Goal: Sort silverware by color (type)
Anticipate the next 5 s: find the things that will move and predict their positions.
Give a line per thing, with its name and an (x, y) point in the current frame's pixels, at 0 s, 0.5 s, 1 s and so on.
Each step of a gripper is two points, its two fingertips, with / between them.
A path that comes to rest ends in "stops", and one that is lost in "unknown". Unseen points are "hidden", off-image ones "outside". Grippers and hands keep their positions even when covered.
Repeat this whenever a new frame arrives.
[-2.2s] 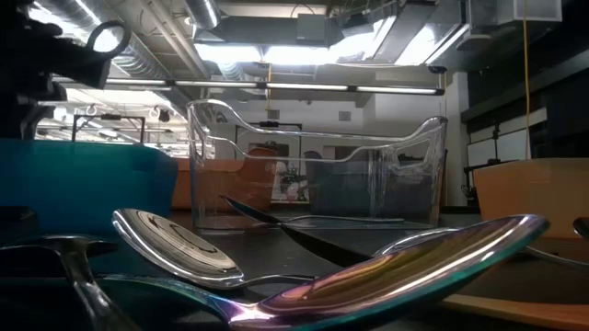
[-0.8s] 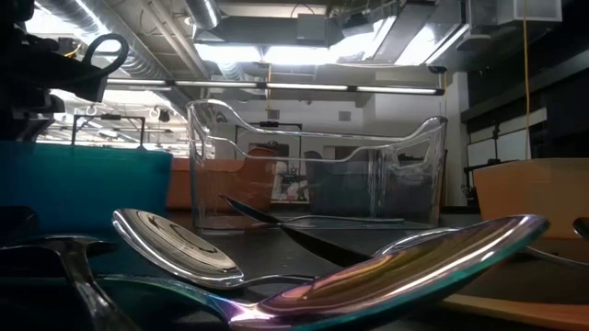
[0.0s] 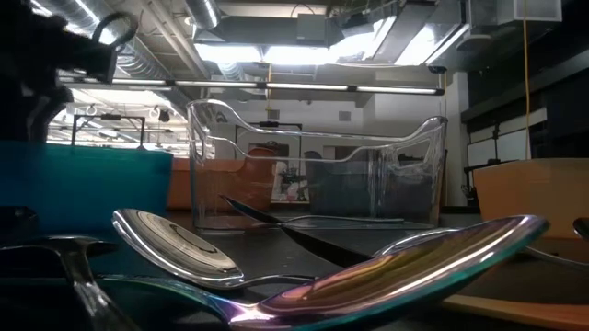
dark metal spoon: (583, 229) (583, 229) (583, 229) (583, 229) (583, 229) (583, 229) (583, 229) (583, 229) (581, 229) (568, 236) (569, 195)
left gripper: (24, 178)/(39, 175) (67, 140)/(75, 139) (107, 109)/(113, 106) (114, 106)/(121, 103) (121, 104)/(128, 100) (127, 102)/(135, 98) stops

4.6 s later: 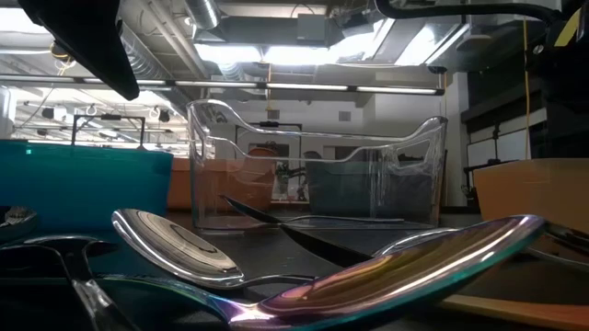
dark metal spoon: (565, 238) (570, 184) hidden hidden hidden hidden hidden hidden hidden hidden hidden
left gripper: (130, 100)/(138, 96) (130, 100)/(138, 96) (130, 100)/(138, 96) (130, 100)/(138, 96) (130, 100)/(138, 96) (130, 100)/(138, 96) (130, 100)/(138, 96) (130, 100)/(138, 96) (130, 100)/(138, 96) (134, 97)/(142, 94) (144, 82)/(152, 77)
right gripper: outside outside outside outside outside (563, 179)/(575, 179) (562, 181)/(575, 181) (564, 189)/(581, 189) (561, 195)/(583, 195) stops

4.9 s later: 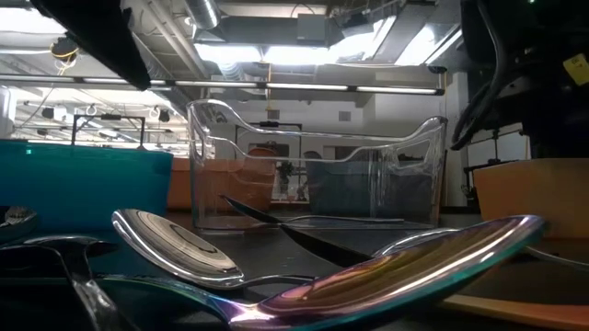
slender dark metal spoon: (15, 223) (15, 223) (15, 223) (15, 223) (15, 223) (15, 223) (4, 227) (12, 217) (53, 164) (161, 97) (258, 66)
iridescent spoon: (336, 287) (336, 287) (336, 287) (336, 287) (336, 287) (336, 287) (346, 288) (358, 290) stops
shiny silver spoon: (204, 257) (204, 257) (204, 257) (204, 257) (204, 257) (204, 257) (206, 257) (214, 256) (233, 253) stops
steel spoon with broad handle: (75, 270) (75, 270) (75, 270) (75, 270) (75, 270) (75, 270) (84, 270) (108, 269) stops
left gripper: (143, 90)/(150, 85) (149, 48)/(158, 44) (133, 38)/(131, 16) (42, 146)/(2, 57) (22, 198)/(1, 141) (2, 250)/(0, 225) (0, 256)/(0, 244) (8, 239)/(6, 234) (46, 184)/(33, 185) (143, 123)/(148, 118) (267, 64)/(275, 57)
right gripper: (560, 195)/(583, 195) (559, 176)/(584, 176) (544, 147)/(572, 144) (486, 89)/(516, 78) (475, 85)/(495, 76) (464, 80)/(474, 74) (464, 80)/(474, 74) (464, 80)/(474, 74) (464, 80)/(474, 74) (464, 72)/(475, 59) outside

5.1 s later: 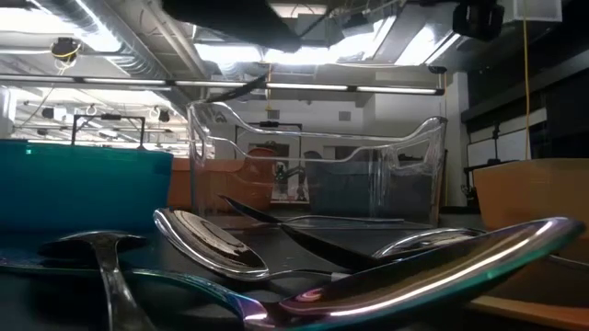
slender dark metal spoon: (276, 62) (318, 74) (322, 74) (324, 74) (324, 73) (319, 75) (322, 86) (361, 94) (438, 86) (488, 88) hidden
left gripper: (293, 52)/(300, 45) (326, 74)/(332, 66) stops
right gripper: outside (401, 20)/(396, 0) (387, 28)/(384, 2) (380, 37)/(375, 10) (375, 33)/(371, 11) (377, 39)/(374, 25) (382, 49)/(378, 40) (415, 56)/(410, 47) (486, 53)/(481, 46) (534, 53)/(529, 47) outside

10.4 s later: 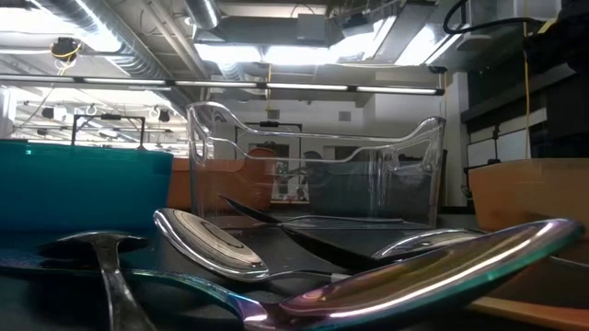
right gripper: outside outside outside outside outside outside outside outside (400, 50)/(335, 26) (396, 63)/(329, 28) (397, 65)/(326, 26)

